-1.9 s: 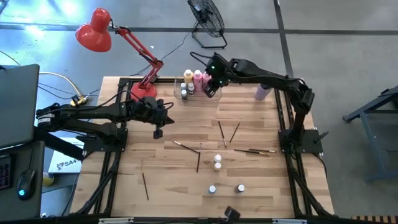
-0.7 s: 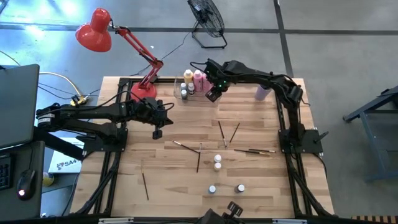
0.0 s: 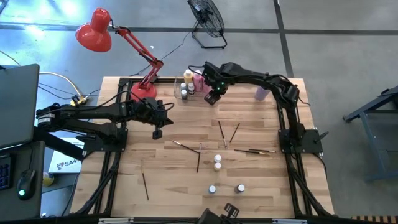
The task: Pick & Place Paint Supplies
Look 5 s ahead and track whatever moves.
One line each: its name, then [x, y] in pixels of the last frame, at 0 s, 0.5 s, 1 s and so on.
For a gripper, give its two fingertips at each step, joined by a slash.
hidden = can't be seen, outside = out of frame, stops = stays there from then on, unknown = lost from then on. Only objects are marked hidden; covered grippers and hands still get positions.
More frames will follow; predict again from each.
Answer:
robot's right gripper: [214, 98]/[217, 96] [212, 98]/[216, 94] [212, 98]/[216, 94] [214, 94]/[218, 90] [226, 117]/[229, 110] [232, 125]/[235, 118] [239, 135]/[243, 130] [236, 136]/[239, 130] [232, 139]/[234, 133] [225, 141]/[225, 134] [231, 152]/[234, 147]

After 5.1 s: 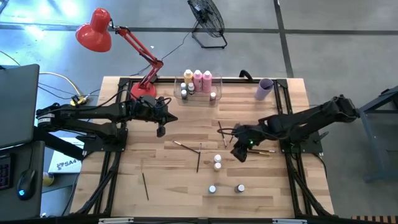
robot's right gripper: [231, 153]/[233, 148] [231, 166]/[231, 162] [238, 175]/[240, 173] [245, 184]/[246, 182] [242, 186]/[245, 181] [241, 188]/[247, 181] [240, 188]/[245, 181] stops

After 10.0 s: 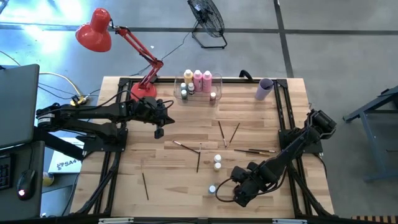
small purple paint bottle: hidden hidden [229, 161] [224, 146] [215, 121] [210, 103] [208, 95] [207, 88] [209, 87] [211, 86] [215, 86]
robot's right gripper: [239, 191]/[241, 187] [240, 189]/[241, 184] [238, 170]/[240, 166] [226, 145]/[228, 140] [216, 116]/[218, 113] [212, 98]/[214, 94] [210, 89]/[212, 86] [209, 86]/[211, 83] [214, 80]/[216, 77] [214, 85]/[216, 82] [216, 84]/[219, 82]

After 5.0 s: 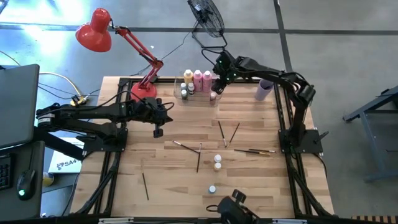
robot's right gripper: [216, 84]/[219, 82] [215, 87]/[218, 84] [215, 87]/[218, 84] [215, 87]/[217, 84] [214, 89]/[217, 84] [214, 87]/[219, 80] [221, 86]/[225, 79] [231, 96]/[231, 96] [227, 105]/[227, 105] [225, 112]/[225, 112] [225, 111]/[225, 111]

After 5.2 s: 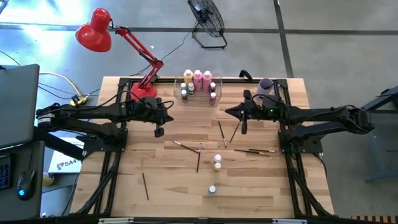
robot's left gripper: [173, 119]/[173, 119] [174, 119]/[174, 119] [175, 118]/[175, 118] [180, 116]/[180, 116] [188, 121]/[188, 121] [199, 128]/[199, 128] [212, 136]/[210, 139] [213, 144]/[208, 152] [214, 146]/[210, 154] [218, 149]/[214, 157] [219, 152]/[214, 159]
robot's right gripper: [225, 111]/[225, 111] [225, 111]/[225, 111] [225, 111]/[225, 111] [227, 105]/[227, 105] [236, 107]/[236, 107] [247, 106]/[247, 106] stops

